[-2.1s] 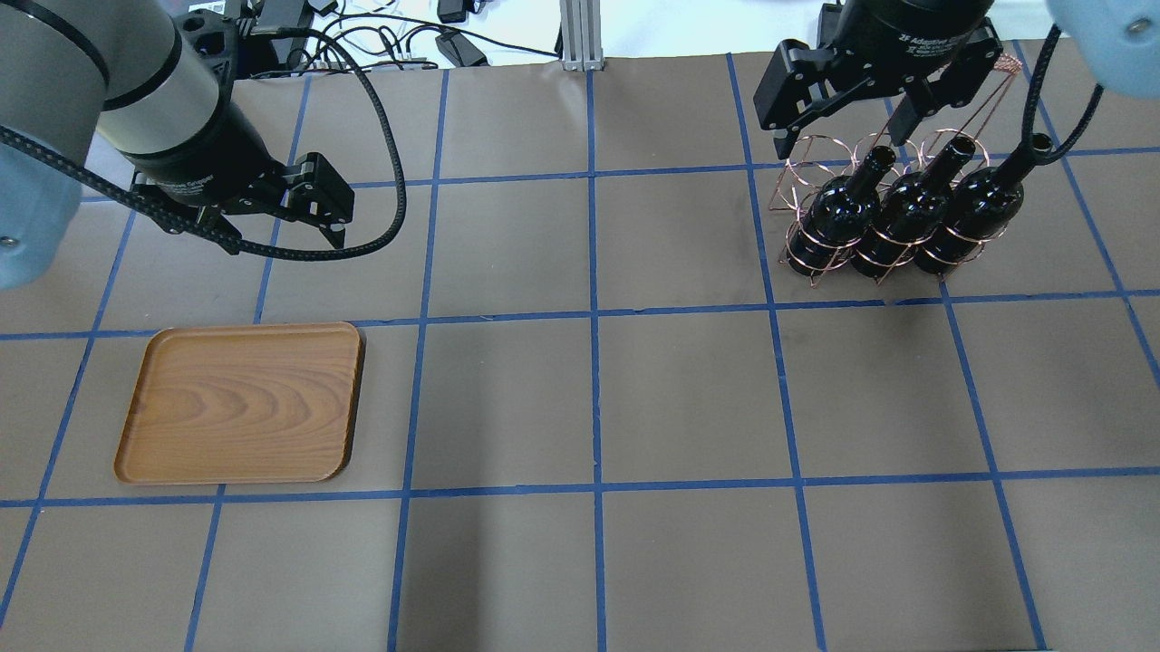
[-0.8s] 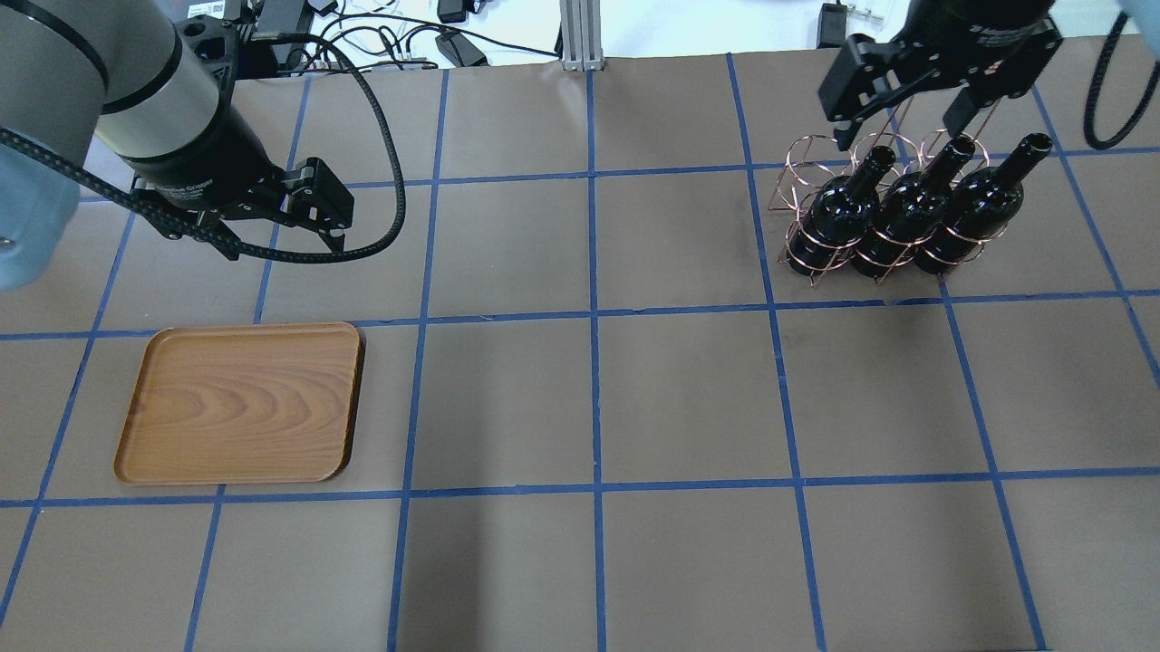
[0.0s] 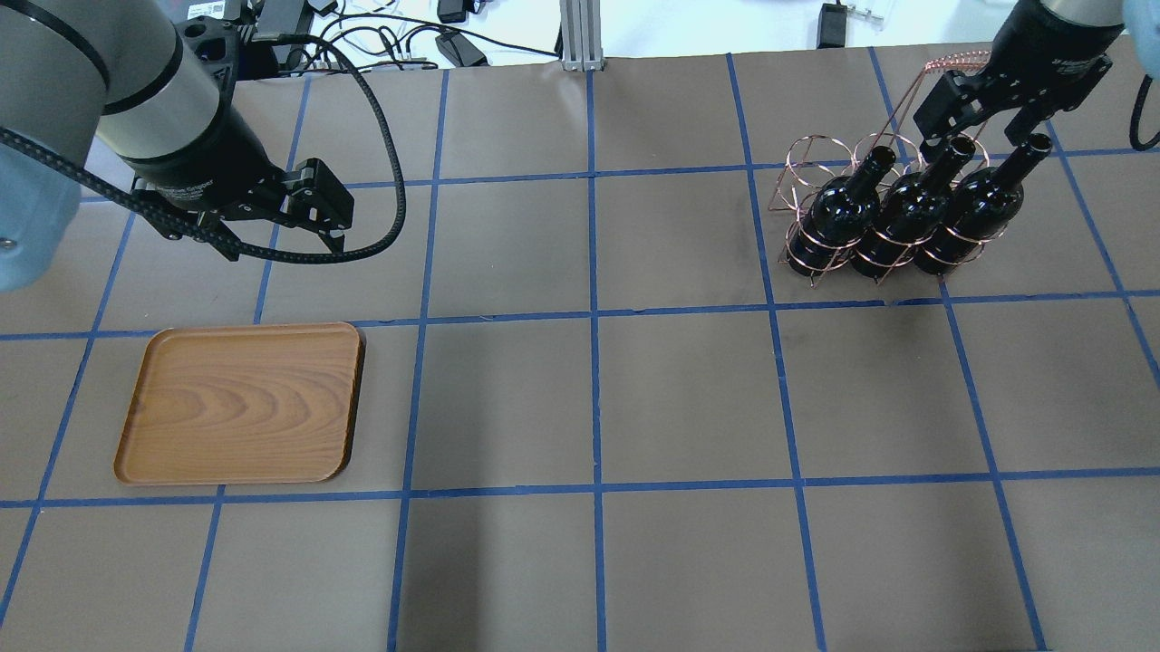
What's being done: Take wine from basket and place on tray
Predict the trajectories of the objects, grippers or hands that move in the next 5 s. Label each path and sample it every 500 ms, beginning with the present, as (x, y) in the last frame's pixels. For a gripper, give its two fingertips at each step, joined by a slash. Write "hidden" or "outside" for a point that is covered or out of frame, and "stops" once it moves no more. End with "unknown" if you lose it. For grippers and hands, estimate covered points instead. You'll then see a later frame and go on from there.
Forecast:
dark wine bottle: (912, 210) (912, 210) (912, 210) (912, 210) (913, 208) (916, 204) (902, 203) (837, 231) (773, 260) (616, 290) (538, 321)
robot's right gripper: (929, 153)/(1009, 138) (924, 159)/(998, 144) (919, 167)/(988, 156) (921, 170)/(984, 161) (929, 172)/(971, 166) (939, 171)/(966, 167) (984, 131)/(1016, 125) (1047, 127)/(1089, 119) (819, 206)/(862, 203) (585, 253)/(622, 254) (498, 294)/(530, 298)

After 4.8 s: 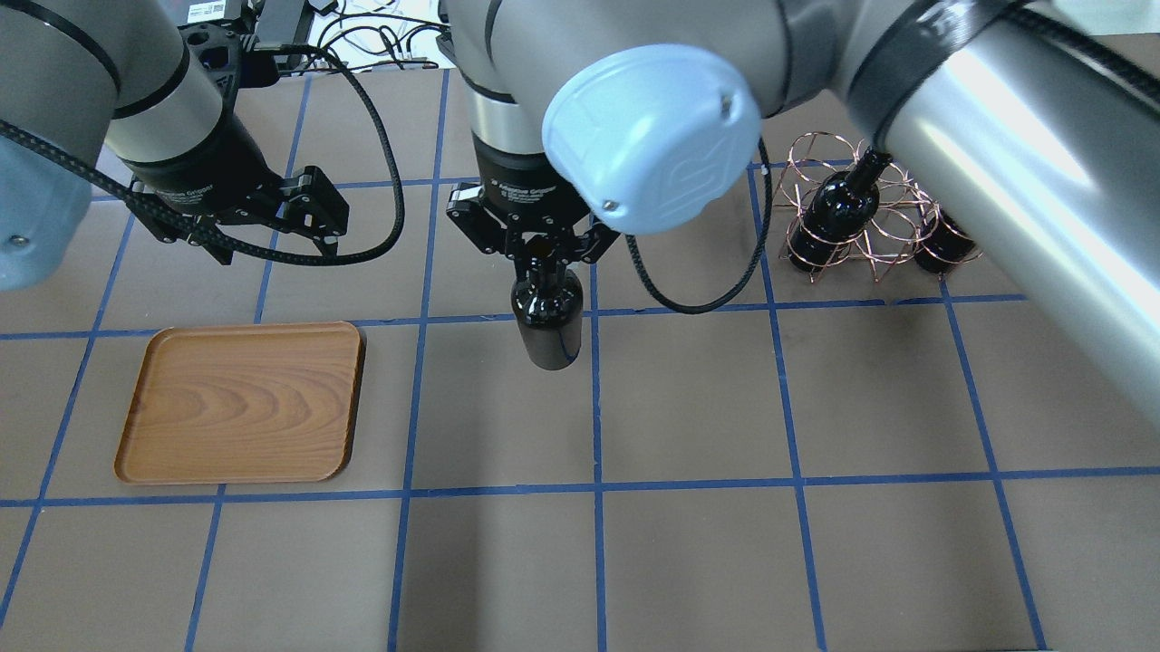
dark wine bottle: (547, 312) (527, 332) (514, 347) stops
robot's left gripper: (233, 256)/(328, 252) (219, 256)/(316, 253) (217, 263)/(314, 259) (220, 266)/(316, 262) (234, 269)/(329, 264) (306, 276)/(399, 271) (428, 294)/(521, 293) (464, 313)/(550, 316) (469, 324)/(547, 330) (473, 322)/(530, 327) (474, 322)/(526, 326)
robot's right gripper: (528, 274)/(562, 277) (485, 310)/(515, 315) (490, 324)/(519, 329) (489, 325)/(520, 330) (489, 257)/(576, 271) (683, 176)/(785, 168) (770, 159)/(875, 137) (791, 150)/(895, 131) stops

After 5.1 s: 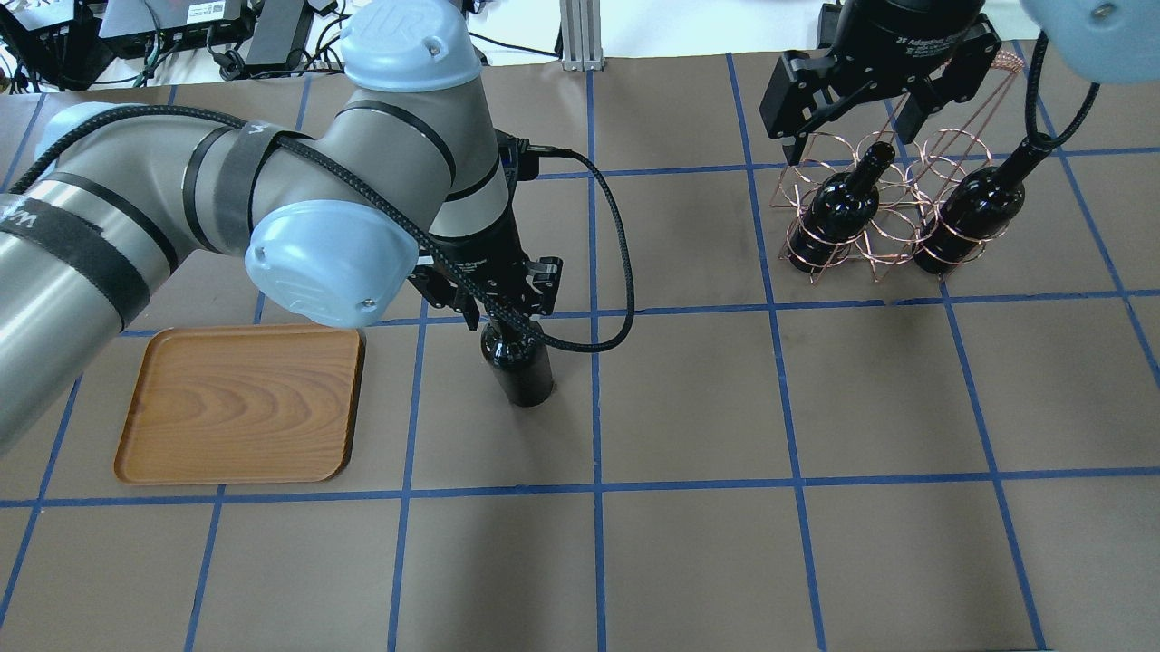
dark wine bottle: (517, 351) (520, 348) (479, 325) (327, 296) (212, 312) (205, 349) (206, 356) (201, 364) (197, 370) stops
robot's left gripper: (475, 322)/(526, 326) (489, 323)/(518, 325) (447, 295)/(477, 297) (282, 252)/(312, 255) (136, 270)/(165, 274) (132, 307)/(159, 310) (136, 311)/(162, 314) (131, 317)/(157, 322) (126, 318)/(156, 323) (94, 301)/(159, 312) (93, 257)/(174, 261)

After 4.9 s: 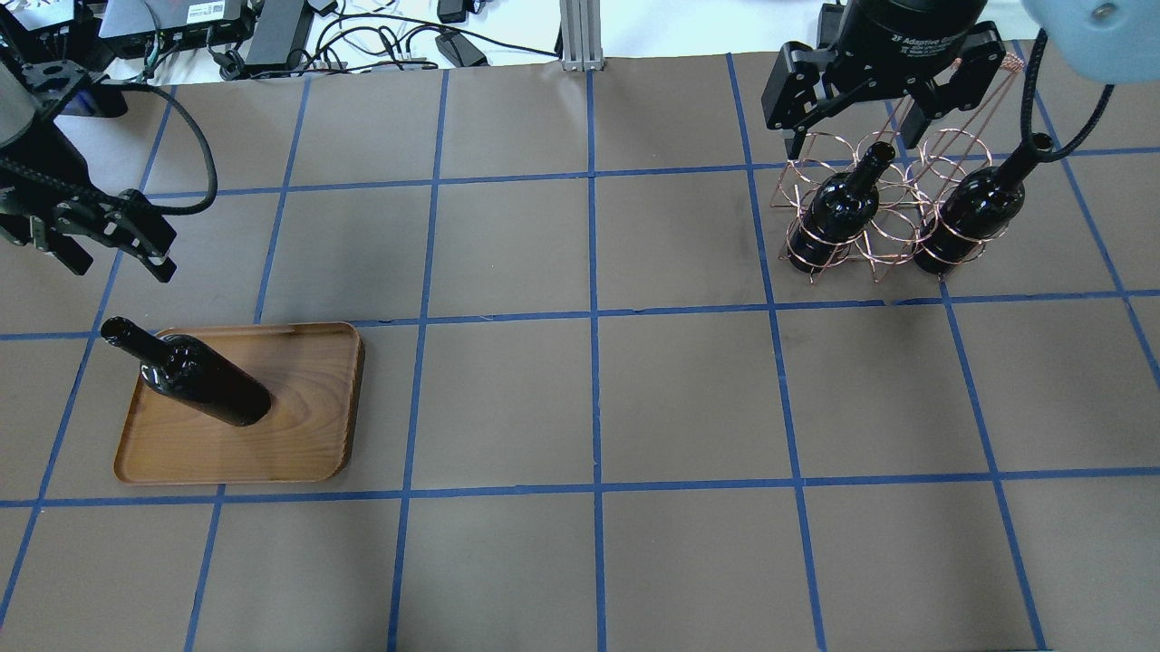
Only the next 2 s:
robot's left gripper: (88, 267)/(166, 273) (164, 226)/(257, 222) (246, 226)/(345, 219) (266, 237)/(365, 233) (268, 239)/(367, 235)

